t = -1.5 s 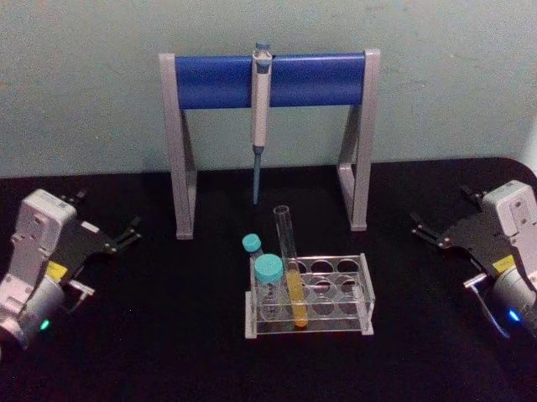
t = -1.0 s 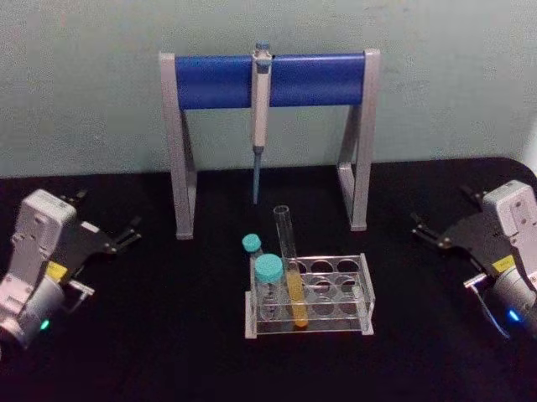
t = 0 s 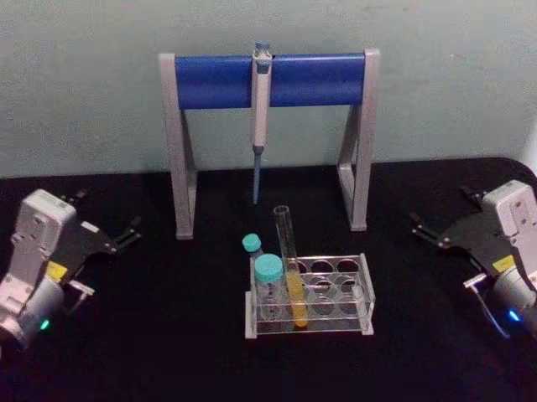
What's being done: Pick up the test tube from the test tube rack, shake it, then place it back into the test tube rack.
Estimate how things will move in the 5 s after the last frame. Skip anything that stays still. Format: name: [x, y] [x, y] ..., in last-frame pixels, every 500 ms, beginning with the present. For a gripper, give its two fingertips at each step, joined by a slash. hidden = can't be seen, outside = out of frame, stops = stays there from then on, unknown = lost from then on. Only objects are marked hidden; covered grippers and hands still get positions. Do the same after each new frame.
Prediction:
robot's right gripper: [416, 215]/[465, 188] [416, 215]/[465, 188] [412, 219]/[460, 192] [365, 247]/[408, 217] [310, 276]/[341, 236] [283, 264]/[311, 224] [270, 259]/[298, 221] [269, 258]/[296, 221] [272, 252]/[292, 225] [280, 244]/[287, 234] [280, 243]/[287, 234]

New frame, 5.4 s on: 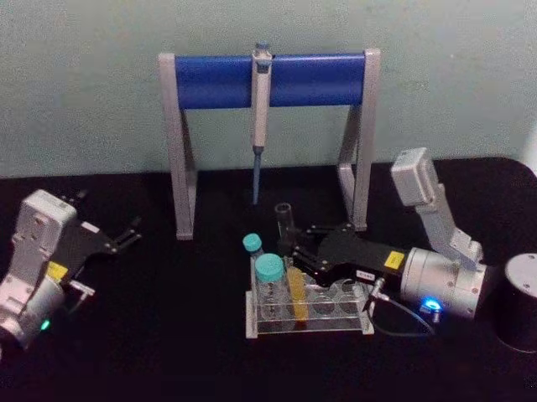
glass test tube with orange liquid: [292, 262] [300, 258] [313, 227] [320, 203] [337, 194] [333, 221] [310, 209] [323, 197] [338, 216] [317, 213] [316, 198]
robot's right gripper: [283, 239]/[289, 230] [295, 237]/[302, 228] [312, 203]/[320, 193] [319, 178]/[328, 169] [334, 171]/[342, 163] [339, 201]/[347, 191] [309, 185]/[317, 176] [322, 176]/[330, 167] [343, 192]/[351, 182] [311, 196]/[319, 186] [314, 173]/[322, 165]

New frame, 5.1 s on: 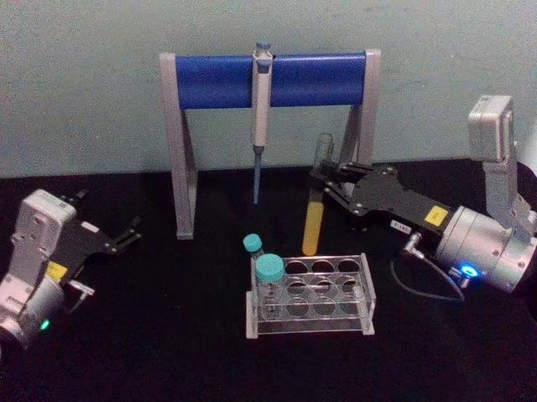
glass test tube with orange liquid: [317, 194] [345, 205] [314, 226] [314, 203] [315, 194] [315, 199] [314, 215] [311, 233] [306, 240] [300, 246] [300, 256]
robot's right gripper: [316, 172]/[324, 163] [343, 183]/[351, 174] [311, 203]/[318, 193] [309, 174]/[318, 166] [314, 172]/[322, 164] [314, 173]/[323, 165] [314, 196]/[322, 186] [307, 214]/[315, 203] [300, 217]/[308, 207] [297, 227]/[304, 217] [295, 236]/[302, 226]

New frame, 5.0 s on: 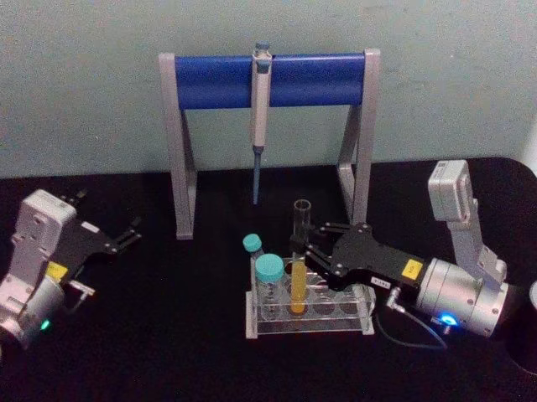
robot's right gripper: [295, 236]/[302, 226] [294, 246]/[302, 237] [295, 249]/[302, 240] [291, 251]/[303, 235] [284, 259]/[309, 227] [282, 263]/[312, 225] [317, 186]/[357, 149] [392, 162]/[446, 142] [390, 230]/[440, 215] [384, 257]/[432, 243] [384, 259]/[431, 245]

